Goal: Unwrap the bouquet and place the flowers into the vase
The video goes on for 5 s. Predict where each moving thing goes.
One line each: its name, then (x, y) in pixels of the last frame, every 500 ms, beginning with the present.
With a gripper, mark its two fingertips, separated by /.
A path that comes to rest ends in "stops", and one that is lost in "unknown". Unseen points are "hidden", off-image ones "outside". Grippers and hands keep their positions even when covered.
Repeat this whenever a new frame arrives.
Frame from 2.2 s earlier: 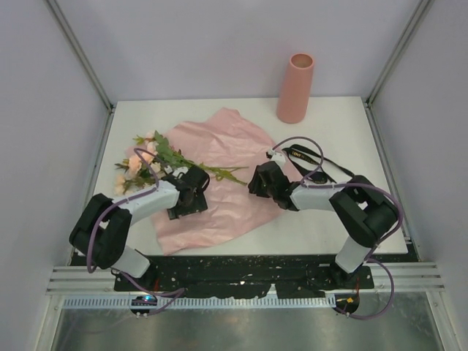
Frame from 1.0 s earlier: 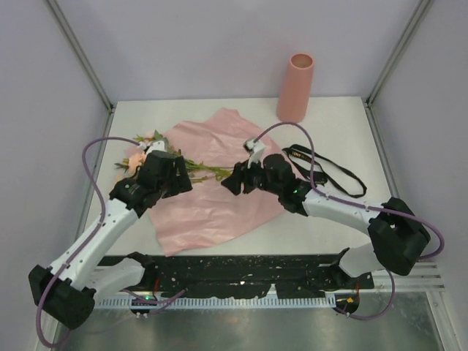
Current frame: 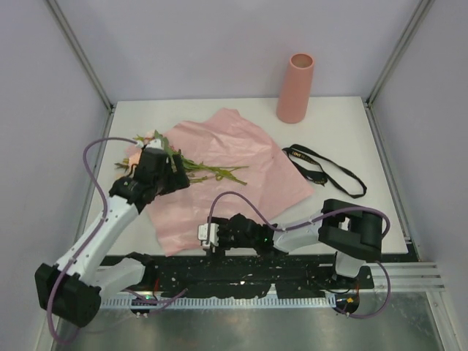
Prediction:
pale pink peony stem: (179, 156) (179, 156) (179, 156) (179, 156) (179, 156) (179, 156) (179, 156) (179, 156) (179, 156) (179, 150) (179, 141)
robot's left gripper: (165, 186)/(187, 179) (184, 143)/(206, 136) (192, 139)/(213, 134) (194, 137)/(212, 131) (189, 124)/(208, 116) (169, 169)/(190, 161) (167, 204)/(187, 201) (156, 200)/(178, 201) stops
robot's right gripper: (204, 248)/(204, 227) (200, 247)/(203, 226) (197, 236)/(202, 217) (197, 225)/(204, 207) (189, 228)/(197, 206) (205, 194)/(217, 178) (195, 172)/(203, 162) (198, 176)/(207, 168) (197, 171)/(204, 164) (200, 171)/(204, 167) (202, 168)/(203, 168)

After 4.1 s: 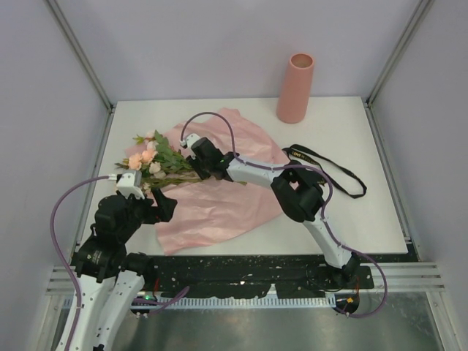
pale pink peony stem: (179, 156) (179, 148) (179, 139) (187, 124) (234, 80) (281, 36) (311, 15) (303, 19) (297, 41) stops
robot's left gripper: (153, 200)/(176, 200) (153, 200)/(175, 200) (153, 200)/(175, 200) (152, 200)/(175, 199) (156, 201)/(178, 201) (156, 201)/(178, 202) (157, 201)/(179, 202) (157, 201)/(178, 201) (155, 201)/(177, 201) (152, 200)/(174, 200) (142, 201)/(166, 199)
robot's right gripper: (199, 172)/(205, 167) (200, 170)/(204, 167) (203, 167)/(204, 166) (198, 152)/(199, 151) (215, 122)/(216, 121) (279, 33)/(280, 33) (310, 10)/(311, 9) (300, 34)/(301, 33) (302, 47)/(311, 44) (318, 32)/(326, 30) (281, 103)/(289, 102)

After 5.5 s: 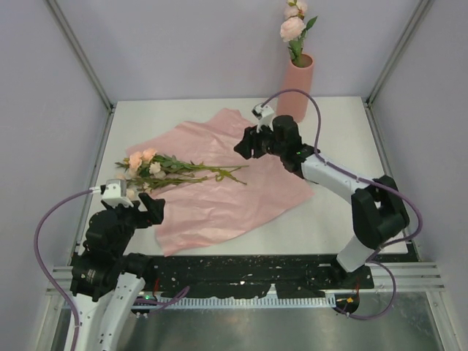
robot's right gripper: (236, 148)/(245, 144) (218, 167)/(226, 160) (210, 167)/(217, 160) (200, 171)/(207, 162) (203, 172)/(209, 164) (202, 171)/(207, 164) (204, 172)/(208, 167) (203, 170)/(204, 168) (195, 164)/(197, 160) (208, 175)/(211, 169) (217, 167)/(218, 163)

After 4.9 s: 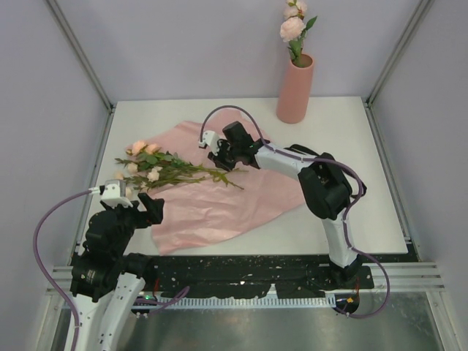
peach flower stem: (177, 159) (177, 159) (177, 159) (179, 155) (186, 154) (197, 157) (208, 165) (212, 169) (211, 163) (215, 149) (256, 72)
robot's left gripper: (138, 201)/(162, 198) (138, 201)/(162, 198) (138, 201)/(162, 198) (138, 201)/(162, 198) (138, 201)/(162, 198) (142, 201)/(165, 198) (177, 198)/(192, 188) (165, 198)/(182, 191) (153, 202)/(174, 199) (147, 199)/(171, 200) (145, 201)/(169, 201)
robot's right gripper: (216, 167)/(218, 163) (218, 170)/(219, 165) (222, 171)/(224, 166) (222, 168)/(222, 168) (224, 165)/(224, 164) (224, 157)/(225, 156) (233, 192)/(234, 190) (220, 189)/(230, 182) (220, 194)/(225, 191) (222, 171)/(223, 170) (256, 83)/(258, 82)

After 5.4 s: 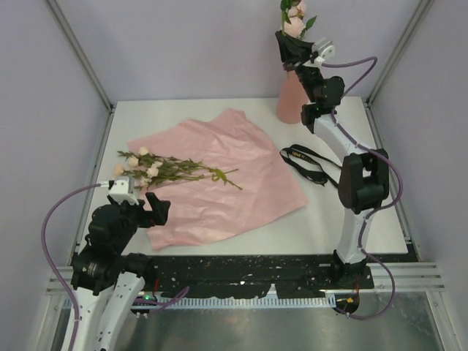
peach flower stem: (285, 18) (301, 15) (306, 22) (317, 24) (333, 21) (349, 18) (338, 19) (327, 20) (327, 30) (318, 39) (314, 42)
robot's right gripper: (278, 32)/(279, 31) (295, 11)/(297, 10) (290, 37)/(298, 34) (290, 41)/(311, 35) (297, 23)/(316, 16) (289, 42)/(313, 33) (305, 31)/(310, 28) (304, 37)/(307, 35) (302, 47)/(307, 45) (294, 64)/(317, 54) (302, 59)/(328, 51)

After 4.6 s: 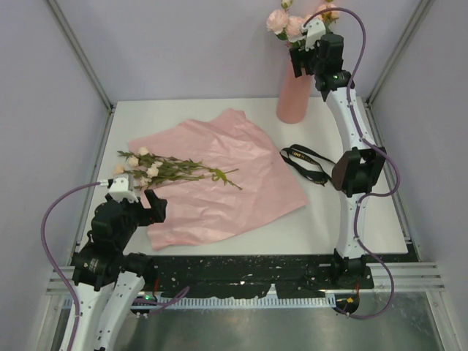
cream rose spray: (173, 169) (173, 169) (173, 169) (173, 169) (173, 169) (173, 169) (173, 164) (173, 159) (170, 144) (173, 142) (177, 144)
small cream rose stem: (159, 181) (159, 181) (159, 181) (159, 181) (159, 181) (159, 181) (160, 176) (160, 171) stops
robot's left gripper: (140, 201)/(165, 199) (140, 201)/(165, 199) (132, 201)/(157, 199) (127, 203)/(153, 198) (127, 203)/(152, 198) (127, 203)/(152, 198) (127, 203)/(152, 198) (127, 203)/(152, 198) (127, 203)/(153, 198) (159, 194)/(179, 191) (188, 185)/(203, 184)
robot's right gripper: (296, 63)/(320, 53) (303, 54)/(330, 47) (254, 124)/(277, 115) (215, 169)/(225, 161) (202, 180)/(210, 169) (200, 174)/(207, 164) (205, 177)/(213, 168) (212, 173)/(212, 172) (203, 159)/(203, 158) (210, 168)/(210, 168) (209, 181)/(209, 180)

